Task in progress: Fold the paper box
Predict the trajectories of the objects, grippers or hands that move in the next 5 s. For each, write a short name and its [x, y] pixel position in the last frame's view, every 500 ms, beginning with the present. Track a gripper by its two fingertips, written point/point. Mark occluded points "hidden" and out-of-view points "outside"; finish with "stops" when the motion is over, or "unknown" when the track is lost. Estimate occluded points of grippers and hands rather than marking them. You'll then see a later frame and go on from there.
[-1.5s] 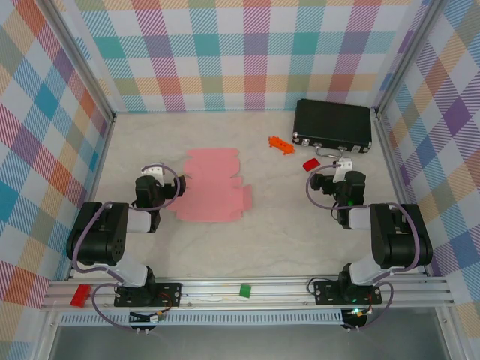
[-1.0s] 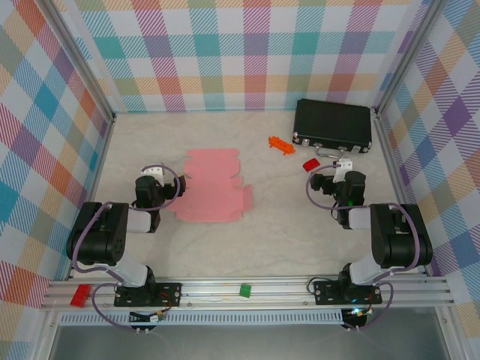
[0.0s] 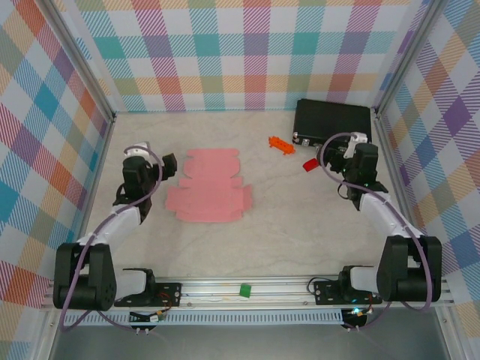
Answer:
pink paper box: [211, 187] [211, 187] [211, 187] [211, 186] [208, 187] [206, 187] [205, 187] [206, 190] [214, 193] stops
robot's left gripper: [143, 162]/[169, 156] [177, 185]/[180, 184] [182, 200]/[182, 200] [185, 207]/[185, 207] [201, 216]/[201, 216] [188, 174]/[192, 172] [190, 172]/[190, 172] [189, 193]/[189, 193] [210, 210]/[211, 209] [200, 187]/[201, 186] [202, 203]/[202, 203]
robot's right gripper: [323, 150]/[348, 154] [257, 179]/[274, 177] [229, 198]/[230, 198] [236, 196]/[236, 196] [236, 176]/[238, 176] [233, 178]/[235, 178] [220, 198]/[221, 198] [232, 190]/[233, 190] [230, 168]/[232, 168] [233, 175]/[236, 175] [237, 190]/[239, 190]

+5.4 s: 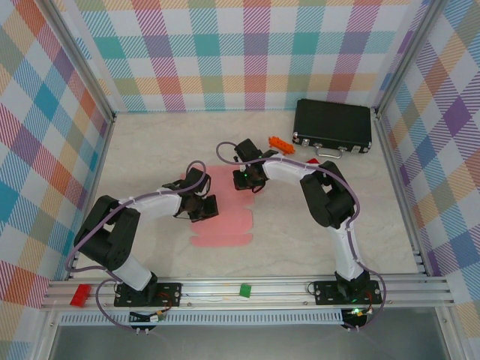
robot's left gripper: [215, 214]/[215, 214] [202, 181]/[208, 179] [187, 164]/[197, 160] [189, 166]/[199, 162] [192, 169]/[201, 167] [199, 168]/[205, 166] [203, 166]/[209, 164] [196, 166]/[206, 164] [202, 174]/[203, 173] [212, 188]/[212, 188] [212, 190]/[212, 190]
robot's right gripper: [239, 186]/[242, 185] [236, 178]/[240, 177] [229, 183]/[233, 183] [230, 186]/[233, 186] [229, 187]/[232, 187] [228, 186]/[231, 187] [228, 186]/[231, 186] [230, 180]/[235, 180] [244, 161]/[251, 162] [246, 164]/[255, 165] [243, 166]/[250, 167]

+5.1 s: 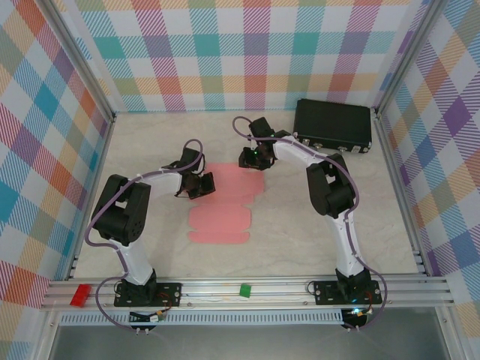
robot's left gripper: [212, 190]/[212, 190] [215, 187]/[215, 187] [216, 186]/[216, 186] [210, 175]/[212, 174] [184, 191]/[192, 188] [188, 197]/[198, 193] [195, 196]/[203, 193] [200, 195]/[204, 193] [205, 194]/[212, 192] [206, 196]/[213, 193] [202, 183]/[211, 180]
robot's right gripper: [242, 166]/[249, 167] [234, 164]/[242, 165] [237, 164]/[245, 165] [237, 173]/[242, 174] [230, 189]/[233, 189] [231, 192]/[234, 192] [231, 192]/[234, 192] [231, 193]/[233, 193] [231, 193]/[233, 193] [231, 193]/[233, 193] [233, 187]/[237, 187]

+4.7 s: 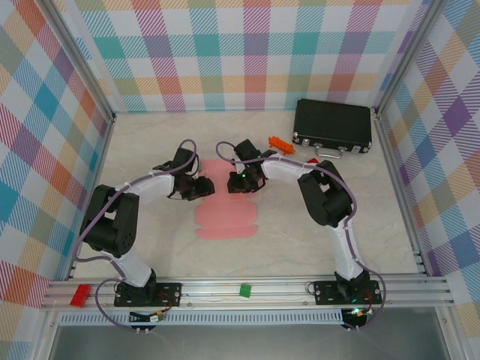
robot's left gripper: [203, 194]/[212, 192] [211, 183]/[216, 183] [222, 198]/[222, 198] [222, 198]/[222, 198] [222, 198]/[222, 198] [223, 198]/[223, 198] [222, 197]/[223, 197] [218, 189]/[221, 189] [215, 211]/[215, 210] [211, 212]/[211, 212] [209, 206]/[209, 206]
robot's right gripper: [230, 192]/[233, 192] [243, 179]/[248, 180] [254, 186]/[261, 187] [253, 192]/[261, 193] [245, 189]/[251, 191] [237, 187]/[243, 189] [238, 188]/[244, 189] [243, 166]/[250, 166] [233, 174]/[234, 174] [240, 186]/[242, 186] [245, 189]/[248, 189]

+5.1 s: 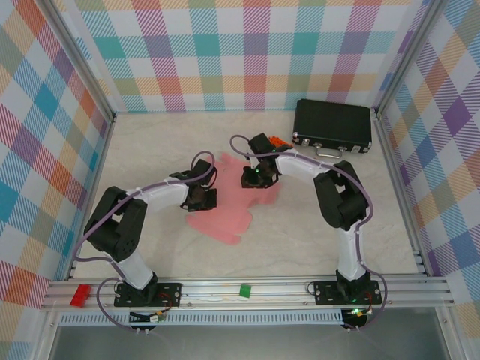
pink paper box: [232, 195] [232, 195] [232, 195] [232, 195] [232, 195] [232, 195] [232, 193] [234, 189] [236, 180] [236, 174] [236, 173]
robot's left gripper: [209, 205]/[209, 205] [211, 205]/[211, 205] [210, 210]/[210, 209] [210, 209]/[210, 209] [210, 209]/[210, 209] [210, 209]/[211, 209] [212, 207]/[212, 207] [213, 206]/[213, 206] [220, 195]/[220, 195] [225, 183]/[225, 183] [225, 183]/[225, 183]
robot's right gripper: [244, 187]/[248, 187] [249, 150]/[259, 149] [251, 161]/[260, 157] [250, 167]/[258, 163] [249, 170]/[255, 167] [248, 170]/[251, 167] [247, 165]/[248, 163] [249, 164]/[249, 164] [245, 154]/[245, 153] [241, 154]/[241, 153] [240, 151]/[241, 148]

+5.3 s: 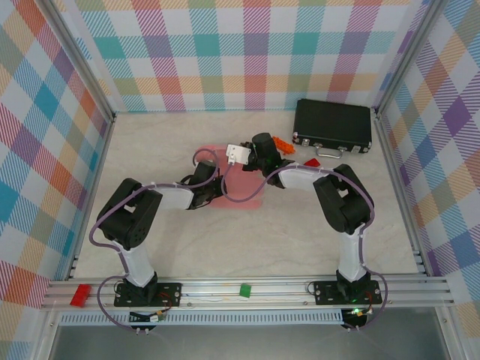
robot's left gripper: [222, 187]/[222, 187] [222, 187]/[222, 187] [219, 189]/[222, 189] [213, 198]/[216, 197] [217, 196]/[219, 195] [183, 182]/[195, 177] [161, 165]/[170, 158] [180, 157]/[187, 152] [190, 160]/[197, 156] [191, 164]/[199, 160] [199, 165]/[206, 161]

